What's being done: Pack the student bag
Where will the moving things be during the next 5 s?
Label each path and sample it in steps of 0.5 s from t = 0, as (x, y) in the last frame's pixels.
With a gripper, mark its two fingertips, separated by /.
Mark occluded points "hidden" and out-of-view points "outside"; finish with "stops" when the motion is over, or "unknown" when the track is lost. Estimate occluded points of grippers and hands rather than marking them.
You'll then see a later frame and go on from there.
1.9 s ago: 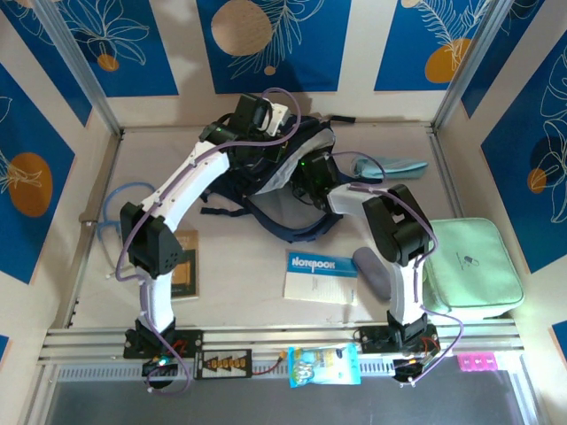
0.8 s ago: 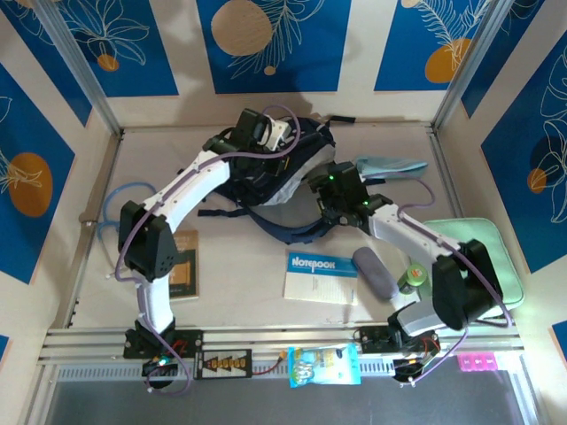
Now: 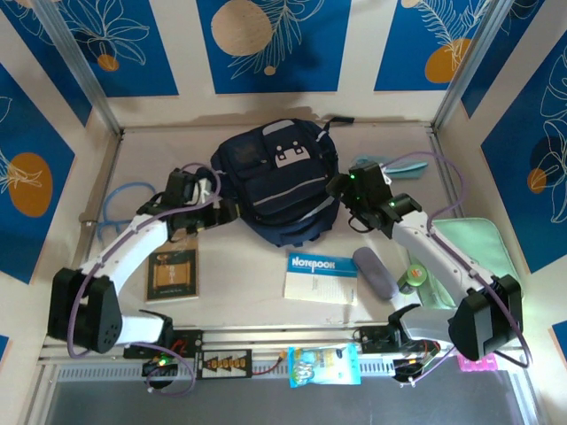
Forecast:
brown and black book: (173, 265) (173, 265) (176, 262) (205, 267) (214, 266) (215, 266) (216, 263) (215, 254) (214, 249) stops
left gripper: (237, 215)/(237, 207) (175, 243)/(197, 223) (176, 237)/(203, 220) (221, 251)/(249, 237) (217, 250)/(242, 232) (189, 267)/(209, 245) (183, 266)/(203, 245) (191, 241)/(210, 221) (186, 233)/(205, 212) (180, 258)/(200, 237) (186, 267)/(199, 247)
right gripper: (330, 198)/(327, 186) (316, 201)/(312, 189) (313, 201)/(309, 189) (311, 201)/(308, 189) (294, 200)/(290, 188) (236, 226)/(230, 217) (228, 241)/(220, 234) (237, 263)/(227, 258) (230, 252)/(221, 244) (227, 232)/(219, 223) (231, 235)/(223, 223)

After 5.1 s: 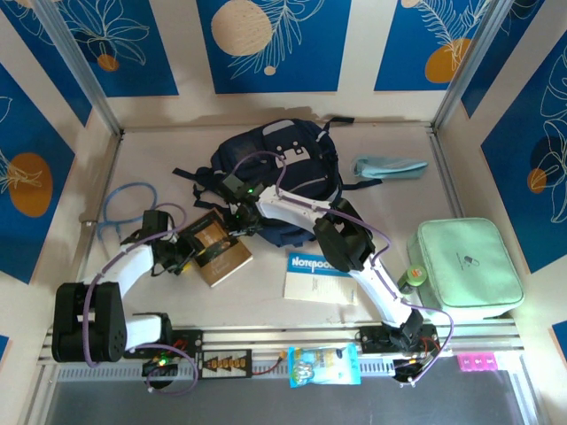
brown and black book: (215, 248) (220, 244) (221, 240) (222, 236) (211, 218) (212, 184) (226, 165) (244, 151) (245, 150) (249, 153) (253, 157)
left gripper: (188, 267)/(198, 248) (196, 260)/(206, 245) (200, 255)/(209, 243) (205, 250)/(213, 240) (198, 228)/(203, 222) (202, 193)/(206, 189) (219, 175)/(222, 172) (237, 162)/(241, 158) (239, 159)/(243, 156) (241, 165)/(245, 159) (243, 170)/(248, 163)
right gripper: (232, 236)/(224, 224) (234, 232)/(227, 220) (236, 231)/(228, 219) (237, 230)/(230, 218) (237, 227)/(227, 216) (278, 214)/(259, 197) (278, 200)/(267, 176) (266, 187)/(268, 157) (265, 180)/(266, 142) (271, 175)/(270, 152) (277, 170)/(274, 162)

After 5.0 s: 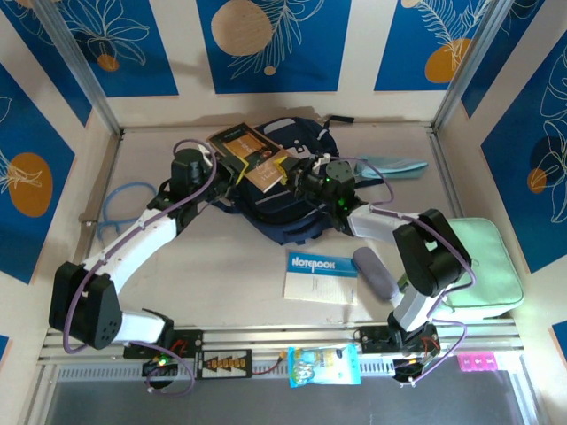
navy blue backpack: (279, 180) (279, 180) (279, 180) (279, 180) (279, 180) (279, 180) (275, 183) (272, 186) (271, 186) (268, 185) (266, 184)
brown and black book: (253, 157) (302, 157) (351, 174) (369, 189) (373, 189) (379, 189) (350, 197) (321, 205) (297, 186) hidden hidden
left gripper: (243, 170)/(248, 163) (272, 179)/(273, 166) (292, 202)/(297, 188) (299, 214)/(309, 203) (296, 211)/(306, 200) (294, 202)/(297, 199) (289, 183)/(291, 180) (284, 164)/(285, 161) (287, 156)/(288, 153) (283, 151)/(283, 148) (278, 147)/(279, 144)
right gripper: (277, 170)/(274, 162) (323, 169)/(321, 162) (368, 184)/(365, 178) (384, 198)/(381, 192) (389, 199)/(386, 193) (396, 201)/(393, 195) (368, 206)/(366, 200) (340, 211)/(338, 204) (313, 193)/(310, 187) (293, 180)/(291, 174) (288, 182)/(284, 166)

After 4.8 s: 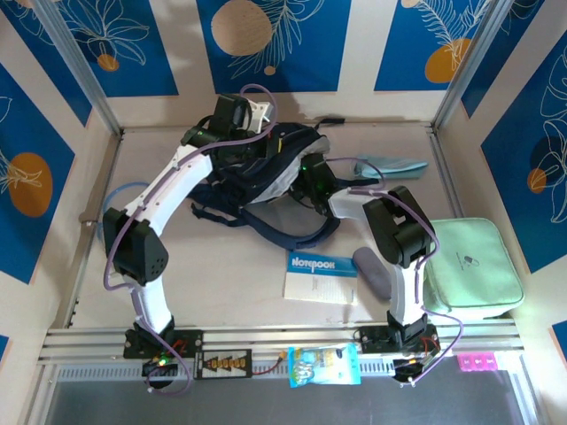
navy blue backpack: (267, 184) (262, 183) (252, 179) (248, 174) stops
blue and white notebook: (321, 278) (321, 278) (321, 278) (321, 278) (322, 273) (326, 260) (314, 260) (298, 263) (289, 265) (293, 268) (302, 274)
left gripper: (280, 148)/(281, 145) (273, 147)/(274, 144) (261, 160)/(263, 154) (255, 179)/(257, 166) (254, 182)/(253, 168) (256, 189)/(255, 176) (249, 218)/(257, 204) (238, 253)/(259, 237) (231, 278)/(259, 260) (233, 282)/(261, 263) (244, 280)/(270, 263)
right gripper: (281, 173)/(279, 166) (299, 194)/(292, 169) (316, 215)/(306, 197) (319, 248)/(304, 240) (315, 261)/(294, 254) (324, 241)/(304, 231) (317, 252)/(296, 240) (307, 272)/(283, 257) (298, 270)/(274, 257) (299, 253)/(278, 245) (312, 262)/(292, 251)

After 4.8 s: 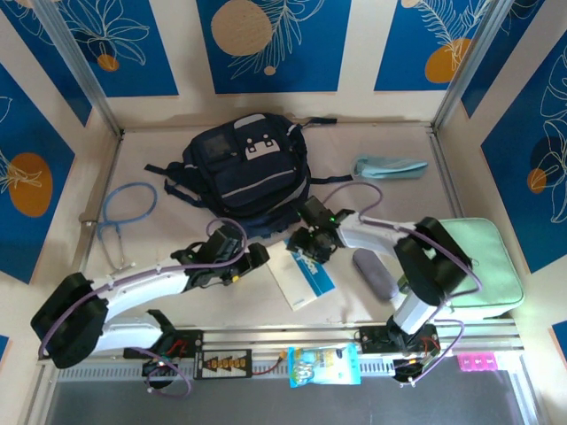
blue and white notebook: (300, 274) (306, 276) (311, 278) (316, 280) (318, 279) (319, 278) (317, 276) (313, 270) (300, 229) (286, 179) (281, 157)
left gripper: (237, 280)/(267, 261) (254, 281)/(276, 265) (270, 282)/(286, 269) (284, 282)/(294, 271) (291, 279)/(299, 270) (296, 275)/(303, 268) (299, 268)/(304, 265) (296, 262)/(300, 259) (283, 226)/(287, 223) (268, 183)/(272, 179) (263, 163)/(267, 158)
right gripper: (308, 260)/(288, 249) (318, 265)/(299, 255) (329, 269)/(309, 261) (337, 273)/(318, 267) (337, 273)/(318, 267) (337, 273)/(317, 267) (337, 273)/(317, 267) (335, 260)/(316, 254) (328, 239)/(316, 226) (319, 216)/(315, 196) (309, 201)/(310, 178)

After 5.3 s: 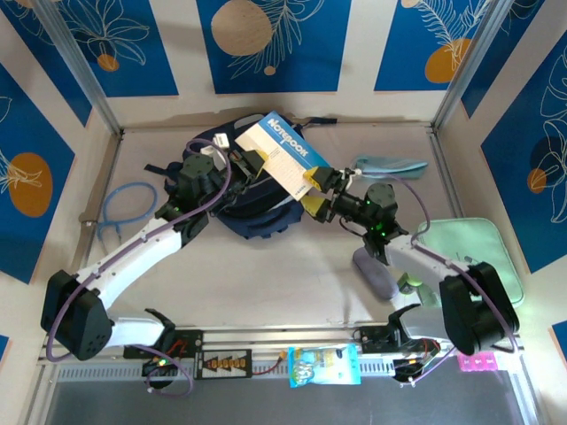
navy blue backpack: (248, 174) (248, 174) (248, 174) (248, 174) (248, 174) (248, 174) (247, 173) (250, 186) (252, 189) stops
blue and white notebook: (283, 156) (282, 159) (295, 171) (332, 181) (336, 189) (337, 195) (345, 196) (345, 197) (300, 199) hidden hidden
left gripper: (264, 161)/(268, 157) (263, 165)/(267, 161) (260, 182)/(262, 168) (268, 197)/(269, 183) (268, 207)/(275, 193) (264, 208)/(271, 197) (260, 197)/(264, 192) (255, 179)/(257, 176) (260, 177)/(262, 174) (265, 171)/(266, 168) (267, 166)/(269, 163)
right gripper: (299, 197)/(303, 174) (302, 183)/(300, 174) (309, 185)/(307, 180) (346, 196)/(343, 190) (348, 203)/(345, 198) (347, 208)/(345, 203) (356, 209)/(353, 204) (357, 211)/(354, 205) (319, 211)/(316, 205) (292, 197)/(290, 192) (271, 189)/(269, 180)

